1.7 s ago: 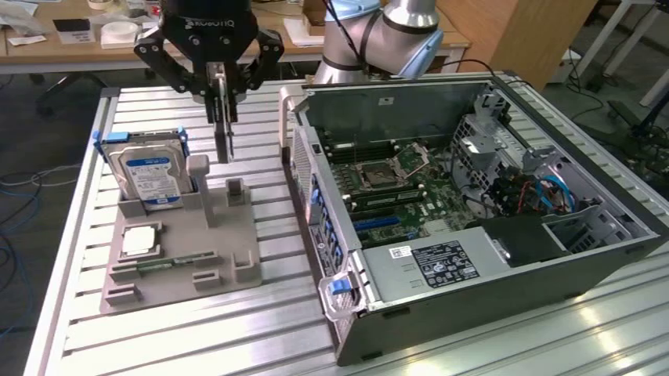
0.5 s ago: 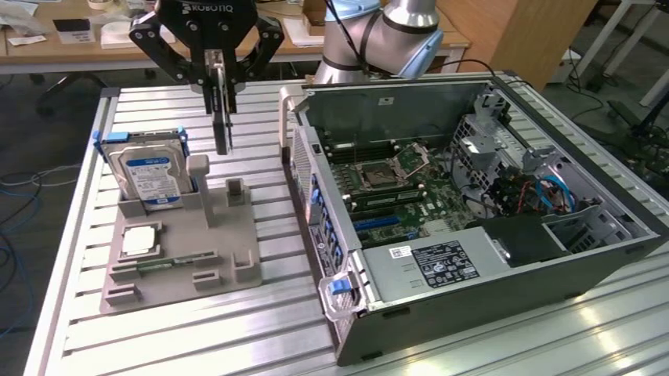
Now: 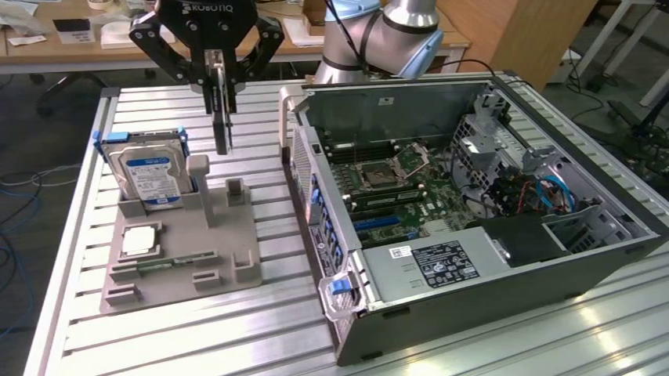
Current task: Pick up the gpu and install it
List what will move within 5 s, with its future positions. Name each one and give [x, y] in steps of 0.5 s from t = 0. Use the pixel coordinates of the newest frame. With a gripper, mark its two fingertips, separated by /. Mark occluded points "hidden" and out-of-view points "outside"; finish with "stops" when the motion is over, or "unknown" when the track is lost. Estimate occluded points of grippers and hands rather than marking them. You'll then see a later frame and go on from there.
graphics card: [221, 109] [225, 109] [233, 108] [244, 108] [249, 107] [255, 107] [259, 107] stops
gripper: [230, 109]/[213, 109] [230, 108]/[213, 109] [238, 108]/[221, 109] [248, 107]/[232, 108] [259, 107]/[243, 107] [263, 106]/[247, 107] stops

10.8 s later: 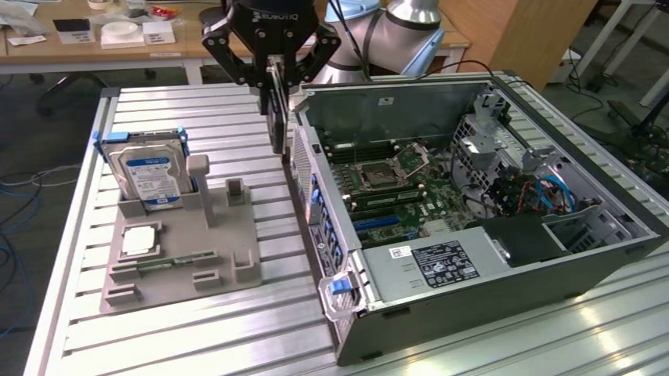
graphics card: [277, 110] [278, 110] [280, 110] [281, 110] [283, 111] [284, 111] [285, 111] [286, 112] [288, 112] [291, 111] [294, 111]
gripper: [281, 110]/[265, 111] [282, 110]/[266, 111] [283, 111]/[268, 111] [285, 111]/[269, 112] [286, 111]/[270, 112] [287, 111]/[272, 112] [289, 111]/[274, 112] [289, 111]/[274, 112] [289, 111]/[274, 112] [293, 111]/[278, 112] [297, 111]/[282, 112]

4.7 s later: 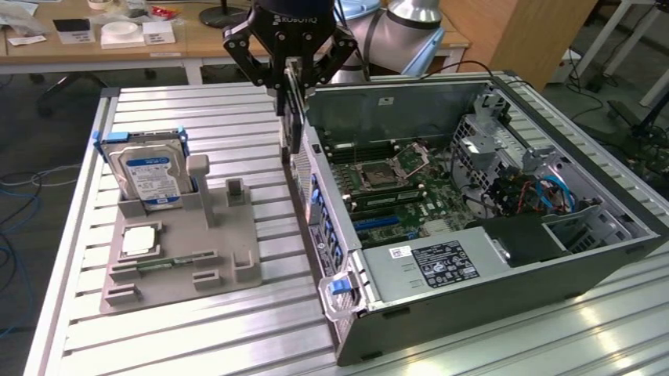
graphics card: [293, 111] [294, 111] [295, 111] [296, 111] [298, 112] [300, 112] [302, 112] [303, 112] [304, 113] stops
gripper: [295, 111]/[280, 112] [298, 111]/[283, 112] [299, 111]/[283, 112] [299, 112]/[284, 113] [300, 112]/[285, 113] [303, 112]/[288, 113] [304, 112]/[289, 113] stops

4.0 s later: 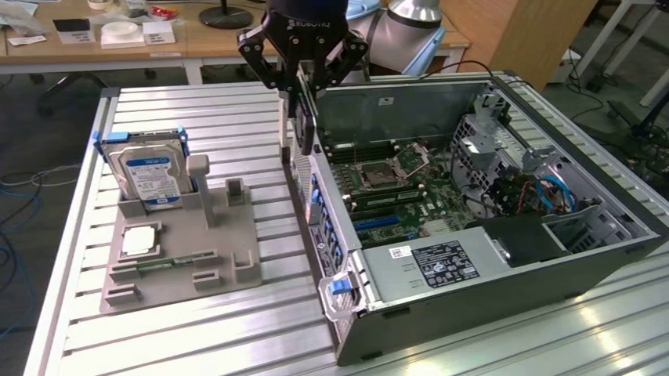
graphics card: [304, 113] [306, 113] [309, 113] [311, 113] [313, 113] [315, 113] [318, 113] [322, 113] [327, 114] [332, 115] [338, 115]
gripper: [306, 113]/[291, 114] [307, 113]/[292, 114] [309, 113]/[294, 114] [311, 113]/[297, 114] [313, 113]/[299, 114] [315, 113]/[300, 114] [316, 113]/[302, 114] [320, 113]/[306, 114] [325, 113]/[311, 114] [330, 114]/[316, 115] [336, 114]/[322, 115]

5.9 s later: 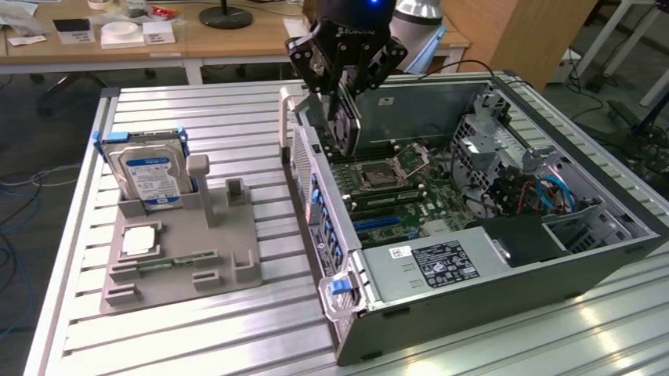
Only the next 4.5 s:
graphics card: [345, 116] [349, 117] [353, 117] [358, 118] [362, 119] [367, 119] [374, 119] [383, 119] [396, 119] [411, 119]
gripper: [342, 116]/[329, 117] [346, 116]/[332, 117] [350, 117]/[337, 118] [355, 117]/[341, 118] [359, 118]/[346, 119] [363, 118]/[350, 119] [368, 119]/[355, 120] [375, 119]/[362, 120] [388, 118]/[375, 119] [402, 118]/[390, 119]

